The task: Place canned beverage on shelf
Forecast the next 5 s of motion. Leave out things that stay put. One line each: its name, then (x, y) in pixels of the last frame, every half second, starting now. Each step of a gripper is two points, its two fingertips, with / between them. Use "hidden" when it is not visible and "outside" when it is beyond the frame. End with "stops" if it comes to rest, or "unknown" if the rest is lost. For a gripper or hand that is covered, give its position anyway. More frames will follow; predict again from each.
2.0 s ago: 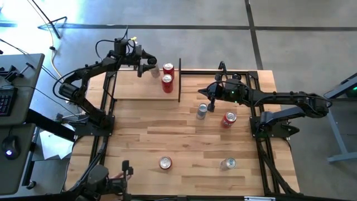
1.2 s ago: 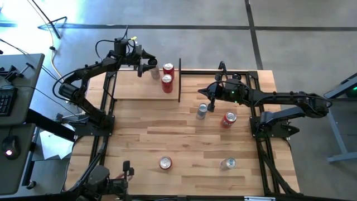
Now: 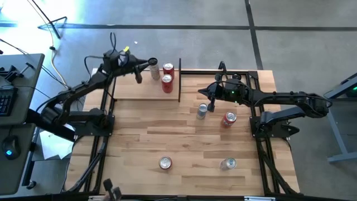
robot's left gripper: (148, 61)/(149, 64) (145, 68)/(145, 68) (144, 67)/(144, 67) (147, 68)/(147, 68) (147, 65)/(147, 65) (148, 62)/(148, 62) (149, 63)/(149, 63) (144, 59)/(144, 59) (145, 65)/(145, 65) (145, 73)/(145, 73) (145, 73)/(145, 73)
robot's right gripper: (198, 90)/(198, 90) (198, 90)/(198, 90) (198, 90)/(198, 90) (198, 90)/(198, 90) (198, 89)/(198, 89) (198, 89)/(198, 89) (198, 89)/(198, 89) (198, 89)/(198, 89) (203, 80)/(203, 80) (226, 73)/(226, 73) (230, 76)/(235, 72)

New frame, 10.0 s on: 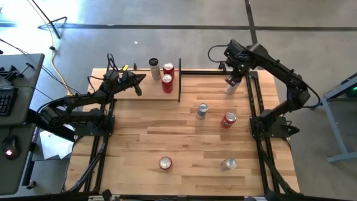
slim silver can with black top: (233, 85) (233, 85) (233, 85) (233, 85) (233, 85) (233, 87) (233, 90) (211, 100) (189, 109) (179, 114) (179, 114)
robot's right gripper: (236, 77)/(237, 76) (231, 83)/(239, 77) (232, 82)/(240, 76) (232, 83)/(239, 76) (232, 83)/(239, 77) (231, 84)/(237, 78) (232, 88)/(237, 83) (214, 81)/(220, 76) (197, 100)/(202, 93) (179, 117)/(184, 111) (183, 115)/(189, 109)

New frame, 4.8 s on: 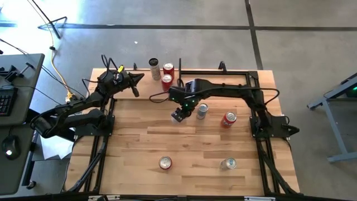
slim silver can with black top: (178, 114) (181, 114) (182, 113) (182, 114) (183, 114) (183, 114) (181, 113) (176, 112) (172, 111) (169, 110) (168, 110)
robot's left gripper: (144, 74)/(144, 74) (144, 74)/(144, 74) (144, 74)/(144, 74) (144, 74)/(144, 74) (146, 77)/(146, 77) (149, 81)/(149, 81) (152, 82)/(152, 82) (154, 87)/(154, 87) (156, 93)/(156, 94) (158, 102)/(158, 107) (164, 100)/(164, 109)
robot's right gripper: (181, 115)/(187, 109) (183, 115)/(189, 108) (182, 114)/(188, 107) (179, 115)/(185, 106) (179, 109)/(184, 100) (192, 113)/(192, 112) (183, 117)/(183, 117) (186, 116)/(186, 116) (178, 111)/(178, 111) (175, 108)/(175, 108) (175, 109)/(175, 109)

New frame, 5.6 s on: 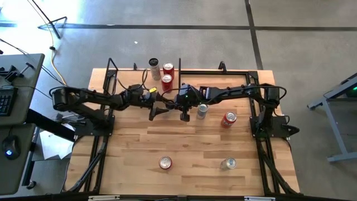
slim silver can with black top: (170, 110) (169, 110) (165, 107) (159, 97) (153, 86) (154, 83) (154, 82) stops
robot's left gripper: (169, 101)/(169, 110) (172, 104)/(171, 113) (170, 105)/(169, 113) (160, 90)/(160, 98) (151, 78)/(153, 86) (154, 77)/(156, 85) (153, 74)/(155, 82) stops

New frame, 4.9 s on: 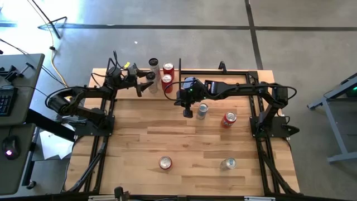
robot's left gripper: (151, 74)/(153, 82) (148, 69)/(151, 78) (143, 72)/(146, 79) (142, 80)/(144, 82) (145, 79)/(145, 79) (146, 78)/(146, 78) (147, 77)/(147, 77) (150, 76)/(150, 76) (148, 77)/(148, 77) (148, 84)/(148, 84) (152, 90)/(152, 90)
robot's right gripper: (174, 104)/(174, 104) (174, 104)/(174, 104) (174, 104)/(174, 104) (176, 102)/(176, 102) (176, 101)/(176, 101) (176, 101)/(176, 101) (176, 101)/(176, 101) (176, 101)/(176, 101) (176, 101)/(176, 101) (172, 96)/(172, 96) (166, 89)/(166, 89)

